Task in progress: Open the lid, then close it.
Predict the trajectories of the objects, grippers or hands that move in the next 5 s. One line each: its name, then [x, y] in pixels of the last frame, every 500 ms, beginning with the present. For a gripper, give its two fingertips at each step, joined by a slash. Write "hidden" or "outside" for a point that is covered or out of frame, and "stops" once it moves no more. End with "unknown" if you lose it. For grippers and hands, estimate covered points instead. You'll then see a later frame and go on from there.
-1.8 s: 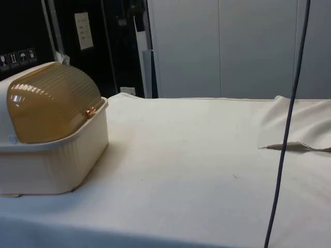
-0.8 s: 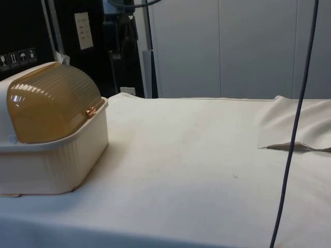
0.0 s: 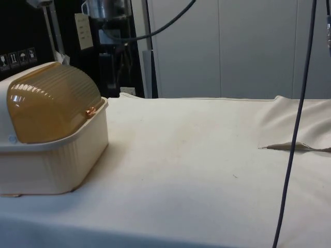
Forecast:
amber translucent box lid: [53, 103] [53, 103] [53, 103] [53, 103] [53, 103] [53, 103] [53, 103] [50, 102] [47, 99] [41, 97] [36, 95]
black robot gripper: [113, 96]/[125, 84] [110, 106]/[122, 94] [112, 113]/[120, 105] [109, 113]/[113, 109] [104, 114]/[106, 112] [99, 118]/[102, 115] [95, 117]/[97, 115] [93, 115]/[95, 113] [89, 107]/[92, 105] [84, 101]/[86, 99] [78, 96]/[81, 94]

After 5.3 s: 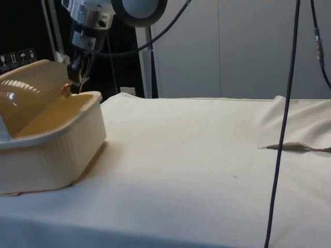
black robot gripper: [74, 92]/[77, 90] [66, 84]/[69, 83] [58, 77]/[61, 75] [48, 62]/[51, 60] [43, 44]/[45, 43] [39, 34]/[41, 33] [38, 33]/[40, 32] [36, 32]/[39, 30] [34, 32]/[38, 32] [29, 32]/[35, 33] [23, 32]/[30, 32]

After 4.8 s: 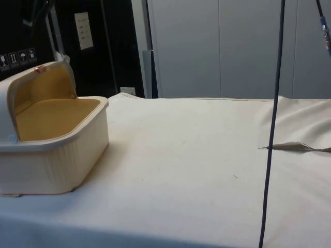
black robot gripper: [25, 33]/[32, 34] [20, 30]/[27, 30] [9, 35]/[17, 34] [4, 41]/[13, 39] [4, 42]/[12, 41] [10, 45]/[17, 45] [17, 51]/[22, 52] [27, 63]/[31, 63] [35, 67]/[38, 66] [47, 70]/[50, 68] [59, 76]/[63, 75]

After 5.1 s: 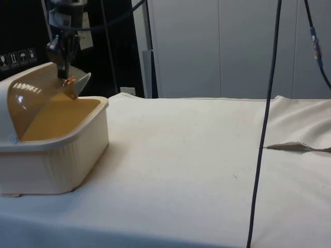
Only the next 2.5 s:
amber translucent box lid: [42, 96] [53, 103] stops
black robot gripper: [62, 78]/[65, 76] [78, 86]/[81, 84] [93, 95]/[96, 94] [109, 95]/[111, 92] [125, 92]/[128, 90] [123, 95]/[131, 86]

